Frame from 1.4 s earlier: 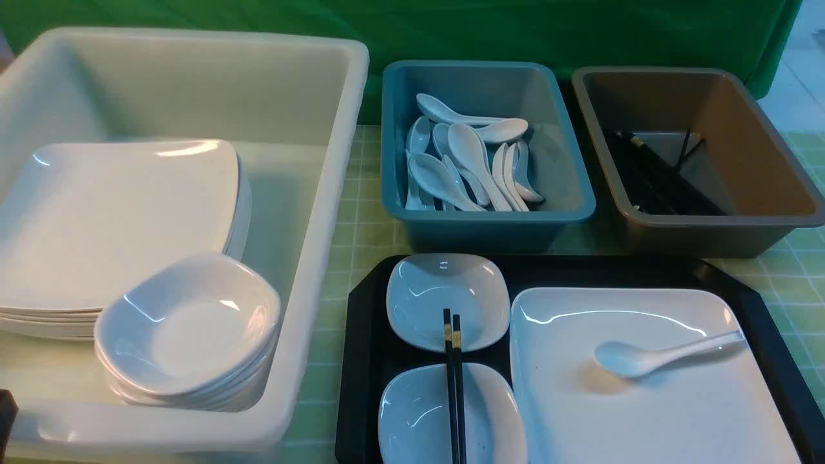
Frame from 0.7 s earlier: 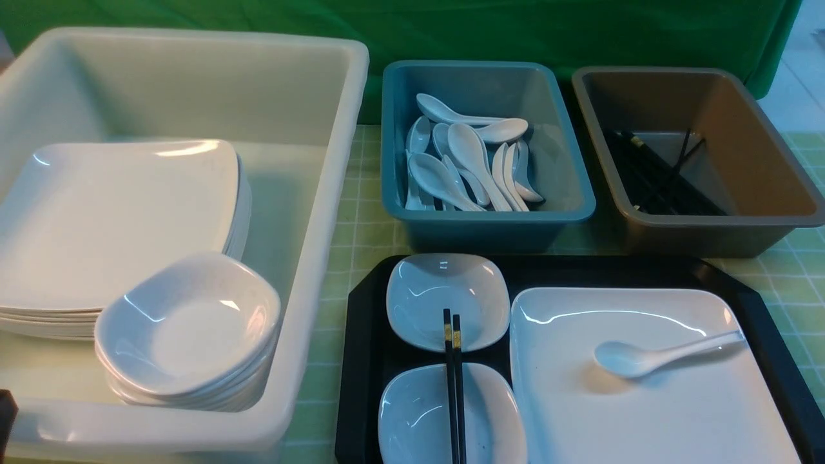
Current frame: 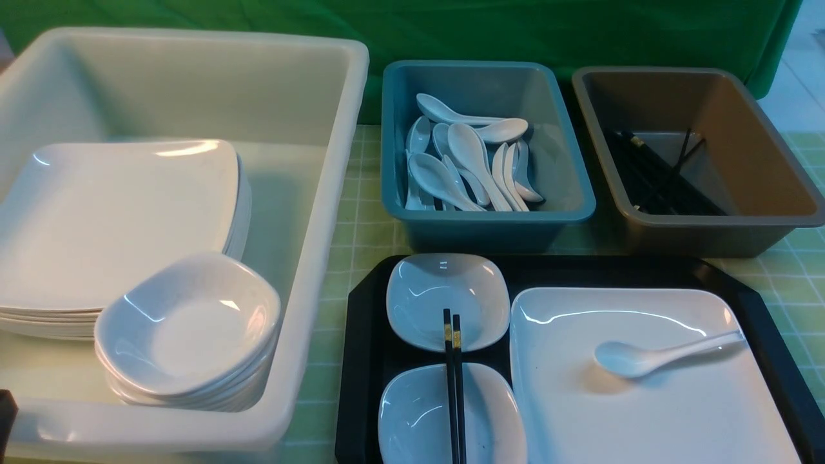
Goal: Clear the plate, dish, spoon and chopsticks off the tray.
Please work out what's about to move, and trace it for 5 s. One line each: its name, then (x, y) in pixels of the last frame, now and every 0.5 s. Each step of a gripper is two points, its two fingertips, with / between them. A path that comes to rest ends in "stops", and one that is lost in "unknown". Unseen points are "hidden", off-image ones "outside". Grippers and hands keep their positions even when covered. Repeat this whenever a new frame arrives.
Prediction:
white soup spoon: (660, 354) (660, 354) (660, 354) (660, 354) (660, 354) (660, 354) (659, 358) (644, 349) (659, 341) (681, 333) (715, 221)
robot's right gripper: outside outside outside outside outside (728, 307)/(781, 322) (681, 309)/(722, 343) (675, 331)/(715, 365) (688, 342)/(698, 351) (707, 290)/(711, 294) (750, 145)/(756, 147)

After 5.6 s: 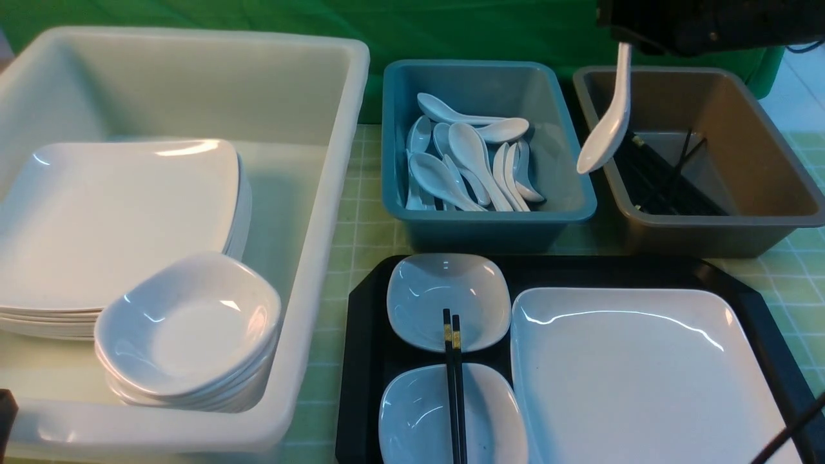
white soup spoon: (610, 120) (571, 138) (532, 156) (525, 160) stops
robot's right gripper: (617, 30)/(622, 30) (566, 54)/(572, 54) (531, 88)/(569, 87) (613, 164)/(614, 164) (685, 340)/(689, 339) (596, 385)/(601, 382) (564, 387)/(569, 384) (505, 396)/(510, 393) (449, 403)/(483, 388) (439, 391)/(472, 379) (442, 402)/(472, 392)

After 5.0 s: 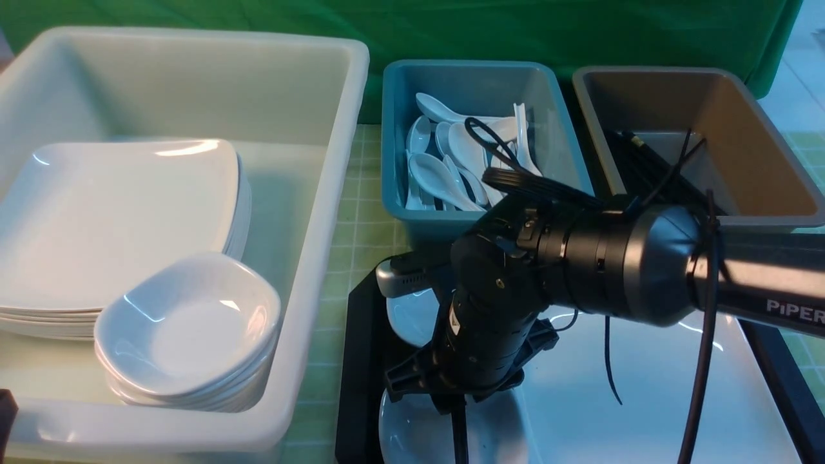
pair of black chopsticks: (458, 393) (486, 390) (601, 214) (687, 117) (689, 142) (686, 164) (692, 175) stops
robot's right gripper: (442, 402)/(472, 392) (458, 403)/(469, 398) (586, 176)/(598, 174) (732, 9)/(741, 14) (697, 109)/(715, 119) (734, 84)/(752, 86) outside (779, 210)/(779, 210) (800, 382)/(804, 376) outside outside

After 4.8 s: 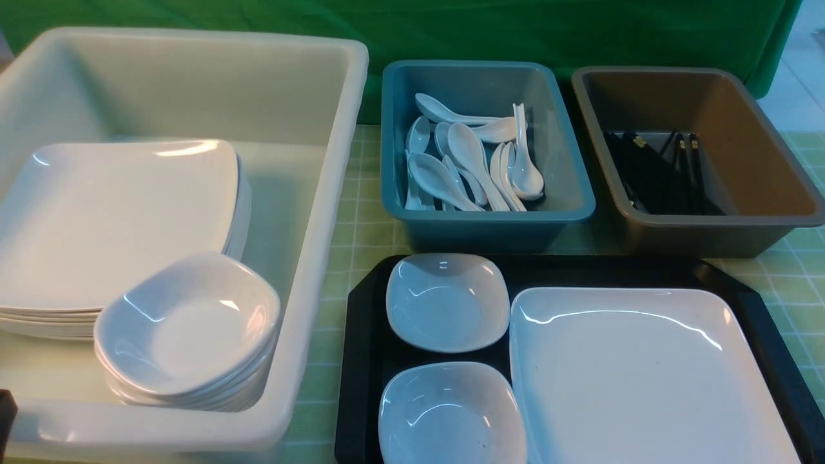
robot's left gripper: outside/(1, 402) (40, 396)/(40, 394) (56, 387)/(55, 385) (152, 355)/(153, 354) (206, 327)/(208, 326) (333, 423)/(337, 423) (418, 342)/(452, 357) (399, 367)/(428, 391) (410, 350)/(436, 374) (410, 362)/(434, 386) (413, 370)/(437, 393)

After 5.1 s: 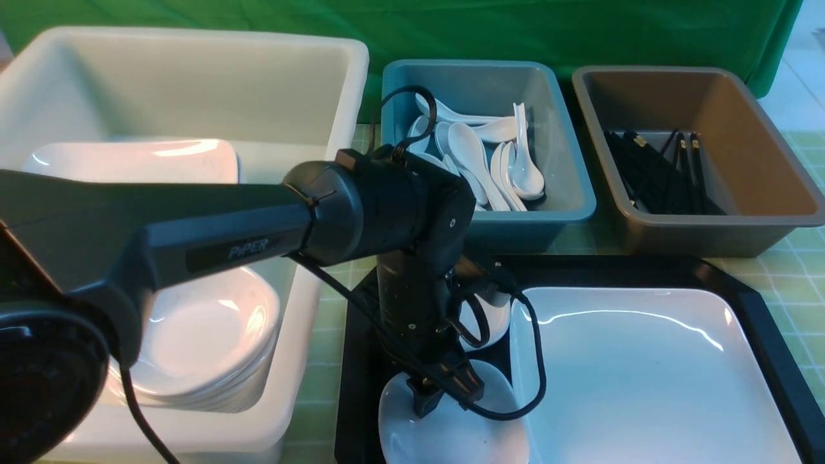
small white dish: (454, 421) (459, 433) (463, 408) (422, 285) (157, 147) (168, 239) (171, 312) (144, 304) (154, 308) (177, 310) (178, 309)
robot's left gripper: (406, 378)/(429, 402) (413, 404)/(422, 412) (425, 374)/(427, 376) (389, 226)/(392, 227) (51, 178)/(55, 176) (102, 319)/(104, 316) (105, 329)/(110, 326) (59, 297)/(62, 296) (62, 286)/(64, 285) (123, 286)/(126, 286) (111, 274)/(115, 274)

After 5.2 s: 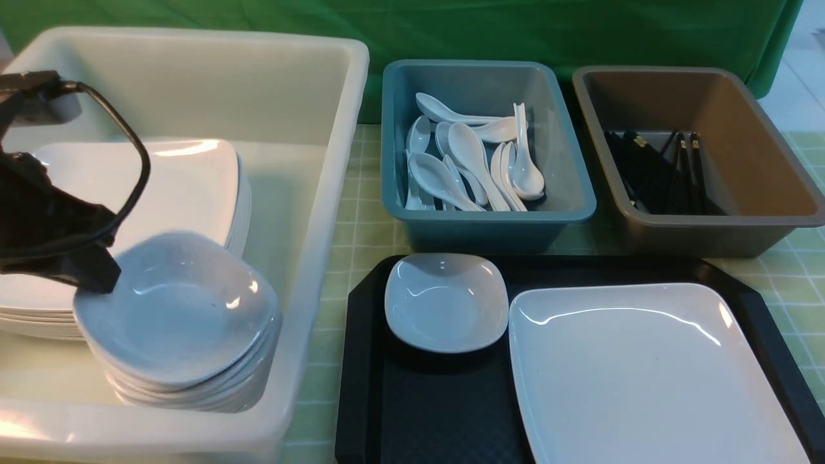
robot's left gripper: (98, 271)/(111, 272) (73, 180)/(113, 177) (316, 214)/(317, 214) (342, 254)/(346, 254) (455, 355)/(492, 351) (491, 338)/(518, 317) (466, 379)/(481, 349) (460, 370)/(469, 339) (454, 369)/(461, 340) (450, 360)/(457, 337) (449, 339)/(451, 335)

